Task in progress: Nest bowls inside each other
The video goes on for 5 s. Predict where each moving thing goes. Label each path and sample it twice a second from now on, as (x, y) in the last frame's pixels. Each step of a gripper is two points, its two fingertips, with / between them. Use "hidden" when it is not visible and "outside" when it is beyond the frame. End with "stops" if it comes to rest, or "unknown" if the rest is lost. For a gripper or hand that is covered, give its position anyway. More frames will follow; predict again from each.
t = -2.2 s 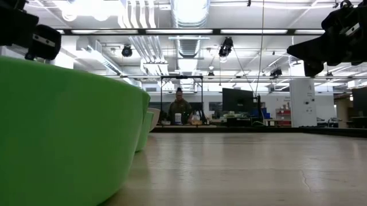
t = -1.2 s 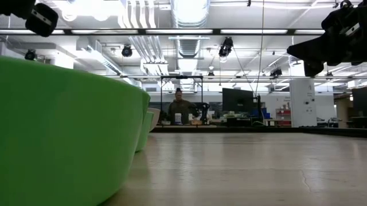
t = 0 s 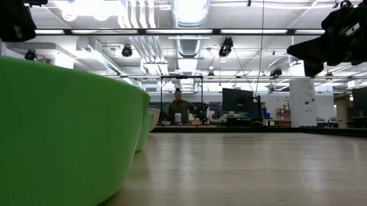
left gripper: outside (25, 46)/(13, 51) (32, 51)/(17, 54) (43, 53)/(25, 55) (50, 58)/(33, 60) (52, 75)/(40, 75) (58, 92)/(47, 91) (63, 100)/(53, 98) (58, 111)/(49, 109) stops

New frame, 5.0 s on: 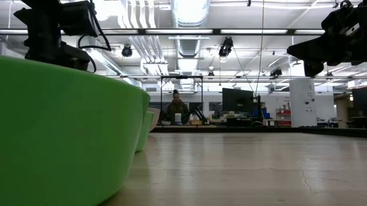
green bowl: hidden hidden hidden hidden hidden hidden hidden (97, 71) (110, 68) (117, 73) (126, 84)
left gripper: (60, 112)/(51, 110) (54, 122)/(47, 120) (52, 125)/(47, 123) (53, 123)/(49, 122) (54, 121)/(52, 121) (75, 102)/(73, 101) (94, 79)/(92, 78) (113, 60)/(110, 59) (127, 60)/(125, 59) (133, 67)/(131, 66) (141, 77)/(139, 76)

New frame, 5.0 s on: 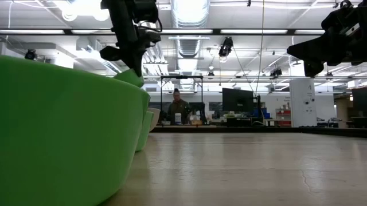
green bowl: (126, 84) (130, 92) (134, 100) (133, 100) (134, 92) (138, 90) (137, 91) (134, 96) hidden hidden (133, 113)
left gripper: (141, 77)/(139, 76) (145, 85)/(143, 84) (149, 93)/(146, 92) (148, 93)/(146, 92) (147, 86)/(145, 85) (151, 83)/(149, 82) (150, 82)/(147, 81) (147, 87)/(145, 86) (145, 97)/(143, 96) (144, 101)/(141, 100) (146, 105)/(143, 104)

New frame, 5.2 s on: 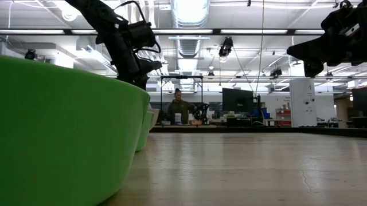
left gripper: (147, 107)/(144, 106) (150, 104)/(143, 107) (154, 94)/(148, 95) (152, 82)/(146, 85) (141, 72)/(137, 77) (130, 66)/(127, 72) (119, 69)/(116, 76) (109, 73)/(106, 81) (104, 85)/(100, 93) (100, 97)/(94, 104) (95, 107)/(89, 114)

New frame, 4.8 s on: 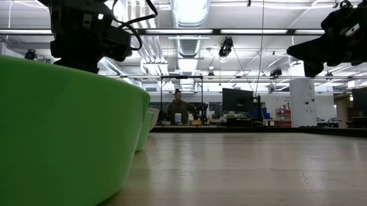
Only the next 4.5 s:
green bowl: (112, 131) (111, 131) (110, 131) hidden hidden hidden hidden (118, 58) (132, 38) (131, 34)
left gripper: (97, 103)/(91, 110) (92, 112)/(86, 117) (87, 122)/(82, 124) (83, 124)/(79, 126) (80, 125)/(77, 126) (78, 123)/(76, 124) (88, 105)/(86, 107) (106, 66)/(103, 67) (123, 41)/(120, 42) (122, 36)/(120, 37)

